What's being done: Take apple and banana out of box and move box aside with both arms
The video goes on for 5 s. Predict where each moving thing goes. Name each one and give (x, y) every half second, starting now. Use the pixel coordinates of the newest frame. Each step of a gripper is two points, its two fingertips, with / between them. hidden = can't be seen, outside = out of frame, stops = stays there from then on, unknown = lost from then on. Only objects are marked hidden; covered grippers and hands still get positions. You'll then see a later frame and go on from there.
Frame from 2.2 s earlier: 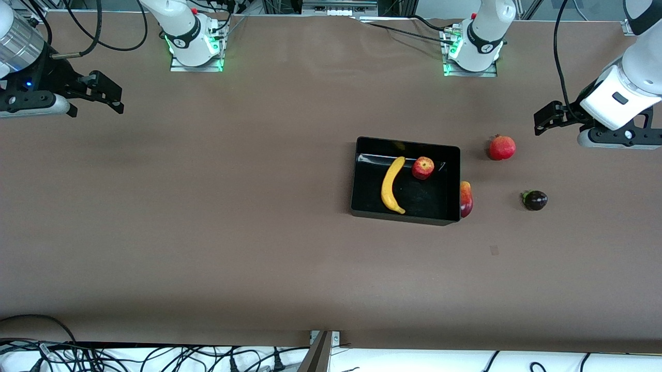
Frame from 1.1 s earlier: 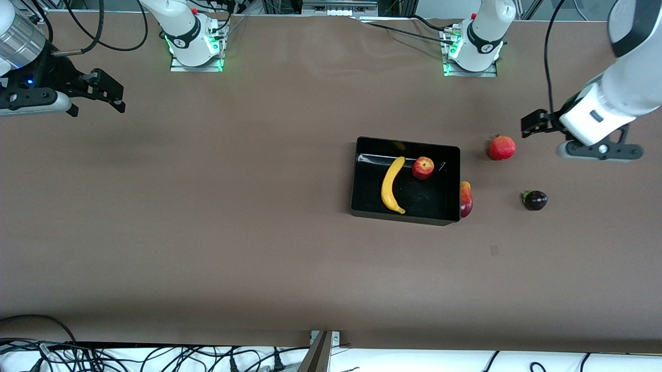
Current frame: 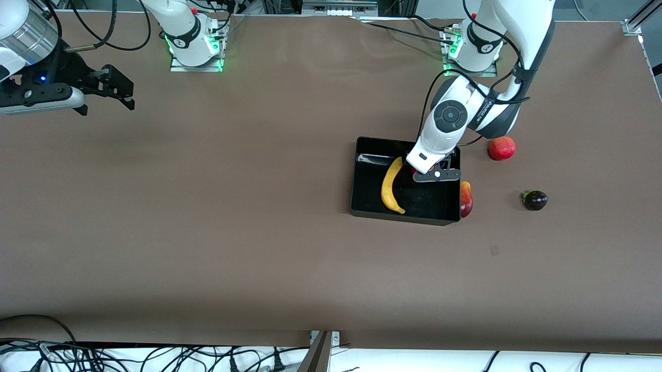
robot's left gripper: (411, 165)/(438, 163) (410, 166)/(431, 165) (427, 170)/(448, 168) (478, 160)/(500, 163) (467, 159)/(486, 162) (466, 164)/(493, 168) (462, 160)/(494, 165) (401, 171)/(429, 175) (383, 178)/(410, 180) (375, 179)/(400, 181) (379, 181)/(391, 182)

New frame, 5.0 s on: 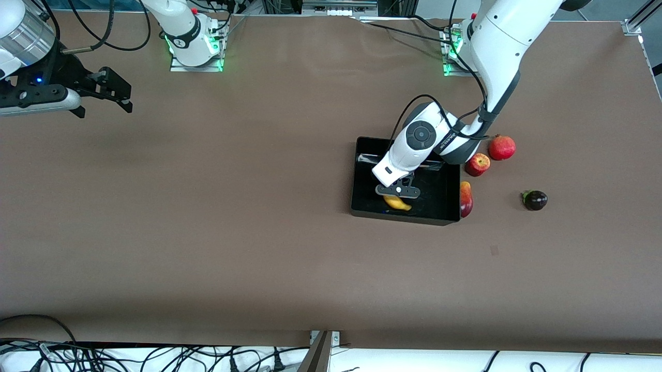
yellow banana: (392, 185) (411, 187) (456, 196) (502, 206) (501, 211) stops
black plastic box: (405, 181) (405, 181) (405, 181) (405, 181) (405, 181) (405, 181) (405, 181) (403, 182) (398, 184) (362, 197) (279, 207)
robot's left gripper: (379, 181)/(391, 182) (396, 181)/(407, 182) (450, 185)/(461, 186) (493, 199)/(503, 202) (489, 204)/(505, 210) (501, 193)/(531, 203) (527, 168)/(563, 176) (546, 150)/(587, 153) (540, 143)/(579, 142) stops
robot's right gripper: (85, 114)/(129, 109) (85, 114)/(128, 110) (92, 113)/(135, 108) (98, 112)/(141, 106) (190, 142)/(225, 132) (286, 144)/(318, 144) (337, 151)/(366, 155) (343, 160)/(362, 163) (350, 169)/(351, 169) (310, 184)/(311, 184) (221, 195)/(222, 195)

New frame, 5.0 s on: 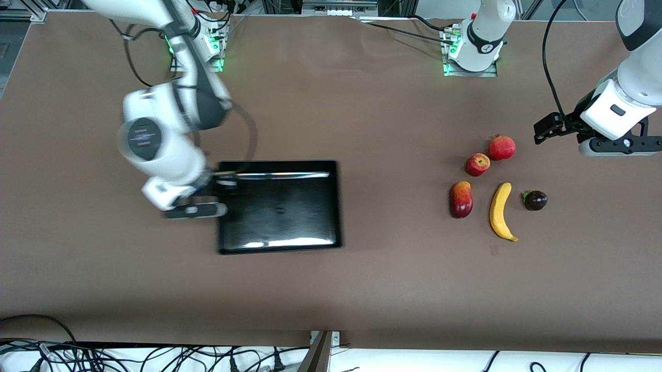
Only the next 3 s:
black plastic box: (278, 207) (207, 196) (195, 188) stops
robot's left gripper: (537, 141)/(576, 140) (536, 140)/(575, 139) (536, 140)/(575, 139) (534, 140)/(574, 139) (525, 137)/(564, 137) stops
robot's right gripper: (220, 195)/(222, 195) (145, 189)/(147, 189) (142, 186)/(144, 186) (139, 189)/(147, 187) (114, 191)/(143, 182) (98, 148)/(134, 139) (92, 127)/(131, 117)

